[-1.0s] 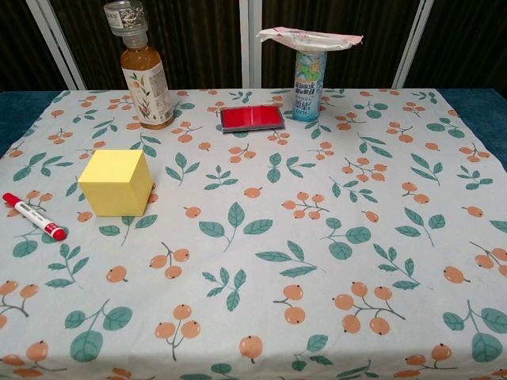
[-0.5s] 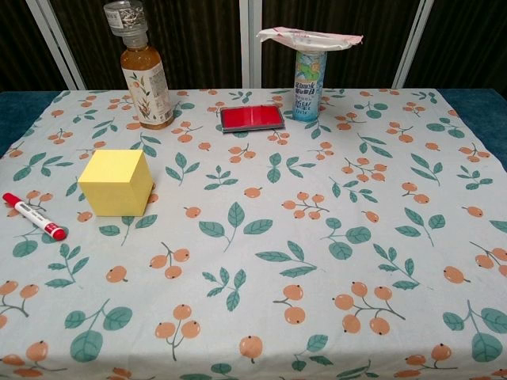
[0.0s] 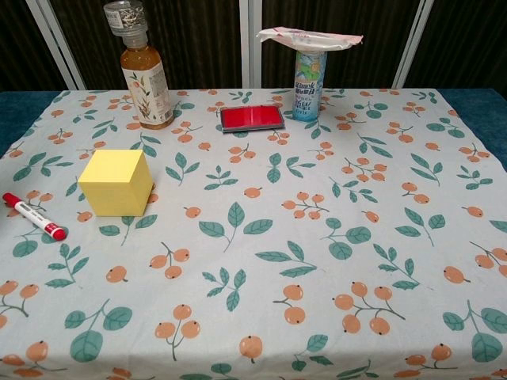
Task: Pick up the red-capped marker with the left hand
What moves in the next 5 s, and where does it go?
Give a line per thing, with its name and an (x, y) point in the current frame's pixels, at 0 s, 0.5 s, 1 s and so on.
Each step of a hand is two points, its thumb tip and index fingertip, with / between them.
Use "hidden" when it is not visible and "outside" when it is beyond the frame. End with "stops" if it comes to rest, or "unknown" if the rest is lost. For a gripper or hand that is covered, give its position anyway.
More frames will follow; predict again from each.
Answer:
red-capped white marker: (34, 216) (34, 216) (34, 216) (34, 216) (34, 216) (33, 217) (28, 215) (4, 200) (24, 190) (64, 184) (121, 179)
yellow cube: (116, 183) (116, 183) (116, 183) (116, 183) (116, 183) (116, 183) (116, 183) (116, 183) (116, 183) (128, 181) (181, 178)
left robot hand: outside (0, 204)/(40, 176) (14, 221)/(48, 197) (19, 225)/(42, 207) (26, 222)/(39, 210) (27, 222)/(32, 209) (23, 220)/(21, 206) (0, 206)/(0, 192) (12, 198)/(2, 184) (57, 191)/(46, 177) (109, 186)/(100, 172)

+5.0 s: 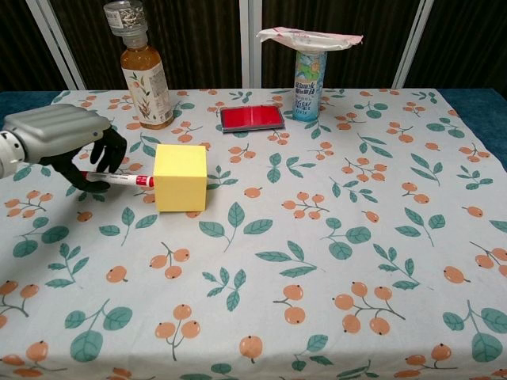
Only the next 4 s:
red-capped white marker: (121, 179) (142, 173) (134, 179) (181, 173) (227, 169) (193, 161) (134, 173) (139, 178) (139, 178)
yellow cube: (181, 178) (212, 174) (209, 175) (250, 169) (290, 163) (286, 166) stops
left robot hand: (109, 186)/(100, 172) (140, 180)/(131, 166) (132, 187)/(123, 173) (180, 180)/(169, 166) (227, 174)/(214, 162) (194, 169)/(180, 156) (127, 176)/(124, 159) (113, 164)/(139, 131) outside

